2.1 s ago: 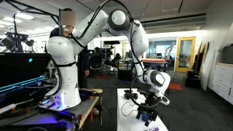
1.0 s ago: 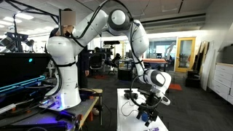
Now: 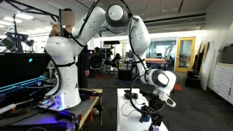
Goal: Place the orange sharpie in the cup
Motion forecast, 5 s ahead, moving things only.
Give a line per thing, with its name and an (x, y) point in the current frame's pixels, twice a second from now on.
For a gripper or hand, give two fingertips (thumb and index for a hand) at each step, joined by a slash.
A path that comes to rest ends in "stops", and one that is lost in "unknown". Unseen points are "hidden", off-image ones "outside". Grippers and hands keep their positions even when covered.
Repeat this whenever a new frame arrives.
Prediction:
hand on the left: (57, 25)/(59, 25) (55, 22)/(53, 23) (56, 21)/(53, 23) (56, 26)/(53, 27) (56, 27)/(53, 28) (56, 28)/(53, 29) (55, 28)/(52, 30) (55, 29)/(52, 30) (55, 29)/(52, 31) (55, 28)/(52, 29) (55, 25)/(52, 26)
gripper: outside/(141, 123) outside/(142, 126) (153, 128)/(146, 120) (152, 127)/(145, 118) (148, 128)/(141, 120) (150, 130)/(142, 122) outside/(142, 124) outside/(142, 126) outside/(144, 129) stops

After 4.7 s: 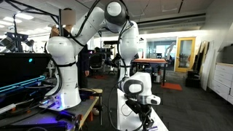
white and purple marker: (150, 128) (149, 128) (149, 127) (150, 124) (151, 121) (151, 117) (151, 113) (152, 109) (152, 108) (151, 106) (148, 104)
hand on the left: (55, 27)/(52, 28) (55, 24)/(52, 25) (56, 21)/(54, 22) (60, 19)/(60, 21) (63, 17)/(66, 19) (65, 20)/(68, 22) (67, 23)/(70, 25) (69, 26)/(72, 28) (68, 24)/(71, 27) (69, 23)/(71, 25) (70, 23)/(73, 25)
gripper: outside/(145, 130) outside/(144, 130) (145, 129)/(143, 128) (145, 126)/(143, 124) (146, 121)/(144, 119) (147, 112)/(145, 111) (148, 109)/(146, 107) (150, 107)/(148, 105) (152, 107)/(150, 105) (150, 103)/(148, 101) (148, 101)/(146, 100)

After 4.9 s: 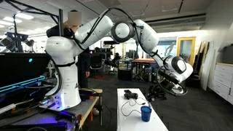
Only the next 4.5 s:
white and purple marker: (149, 104) (147, 104) (145, 104) (143, 104) (143, 104) (144, 106) (145, 107) (146, 108) (146, 109) (145, 111)
hand on the left: (69, 23)/(72, 25) (71, 25)/(74, 27) (73, 26)/(76, 29) (75, 28)/(77, 31) (76, 28)/(78, 31) (77, 29)/(79, 32) (78, 29)/(81, 32) (79, 29)/(82, 33) stops
gripper: (148, 102)/(147, 100) (145, 101)/(144, 99) (142, 103)/(140, 101) (142, 102)/(141, 100) (142, 102)/(141, 100) (143, 103)/(142, 101) (146, 105)/(144, 103) (146, 106)/(145, 104) (146, 106)/(144, 104) (148, 108)/(144, 103)

